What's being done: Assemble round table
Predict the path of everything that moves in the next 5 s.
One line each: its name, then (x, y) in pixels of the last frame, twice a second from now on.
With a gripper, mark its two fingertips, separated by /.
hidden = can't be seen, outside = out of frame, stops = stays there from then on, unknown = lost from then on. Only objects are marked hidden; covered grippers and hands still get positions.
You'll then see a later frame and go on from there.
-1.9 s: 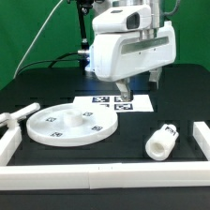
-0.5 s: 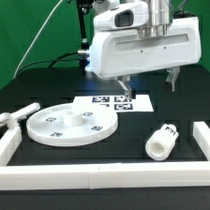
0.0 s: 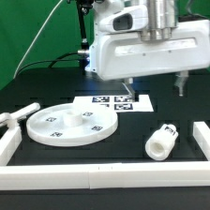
white cylindrical table leg: (162, 142) (161, 142) (161, 142) (161, 142) (160, 140) (163, 131) (170, 112) (169, 106) (161, 103) (156, 107) (155, 107)
gripper: (136, 100)/(169, 95) (143, 107)/(179, 103) (143, 116)/(178, 113) (145, 136)/(180, 135) (145, 141)/(175, 139) (152, 140)/(169, 139) (163, 106)/(178, 105) (160, 103)/(175, 102) (149, 98)/(163, 97) (148, 106)/(161, 105) (144, 107)/(164, 105)

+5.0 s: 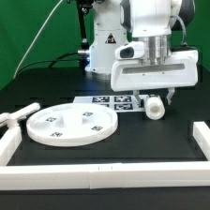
white round tabletop: (72, 124) (72, 124) (72, 124) (72, 124) (72, 124) (72, 124) (72, 124) (72, 124) (72, 126) (84, 128) (102, 131)
gripper: (144, 107)/(164, 105) (127, 92)/(154, 89) (118, 87)/(146, 84) (85, 90)/(114, 86) (83, 89)/(112, 85) (60, 107)/(88, 102) (55, 117)/(83, 111) (55, 120)/(82, 114) (60, 119)/(77, 115) (77, 123)/(95, 119) (98, 124)/(117, 121)

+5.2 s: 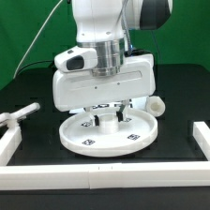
white round tabletop: (109, 132) (116, 140) (122, 141) (140, 146) (143, 146) (146, 146) stops
gripper: (98, 125)/(117, 121) (106, 134)/(126, 130) (106, 134)/(126, 130) (128, 141)/(149, 137) (136, 140)/(157, 137) (129, 140)/(163, 136) (142, 110)/(177, 106) (145, 106)/(178, 104) (145, 98)/(174, 100) (142, 101)/(172, 100) (142, 102)/(171, 102)

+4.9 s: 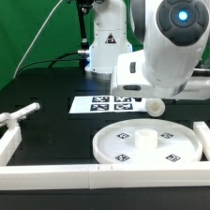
white cylindrical table leg: (155, 106) (155, 106) (155, 106) (155, 106) (155, 103) (151, 85) (147, 65) (151, 74) (149, 86) (141, 97) (149, 102)
gripper: (142, 101)/(171, 101) (141, 101)/(171, 103) (140, 102)/(170, 104) (140, 105)/(168, 108) (147, 106)/(164, 108) (139, 81)/(158, 81) (136, 65)/(157, 64) (140, 75)/(162, 73) (139, 80)/(162, 78) (127, 90)/(150, 89) (136, 97)/(159, 96)

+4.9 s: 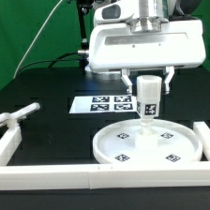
white cylindrical table leg: (149, 101) (151, 107) (147, 111) (147, 112) (146, 113) (146, 114) (146, 114) (145, 114) (148, 116) stops
gripper: (137, 95)/(160, 94) (139, 101)/(162, 100) (136, 105)/(158, 104) (135, 109)/(157, 108) (129, 109)/(163, 108) (128, 110)/(164, 107) (127, 109)/(162, 106) (134, 108)/(157, 107) (140, 108)/(156, 112) (143, 107)/(155, 113) (130, 104)/(164, 105)

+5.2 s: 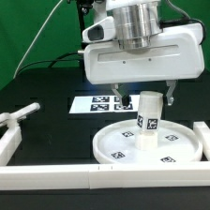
white cylindrical table leg: (150, 116) (150, 116) (149, 116) (148, 116) (147, 117) (146, 117) (146, 117) (146, 117) (146, 117) stops
gripper: (128, 106)/(164, 104) (130, 110)/(166, 105) (135, 109)/(158, 107) (138, 108)/(156, 111) (146, 106)/(155, 112) (131, 106)/(161, 109) (126, 109)/(163, 107) (133, 110)/(157, 108) (138, 108)/(157, 110) (146, 107)/(155, 113) (137, 105)/(167, 109)

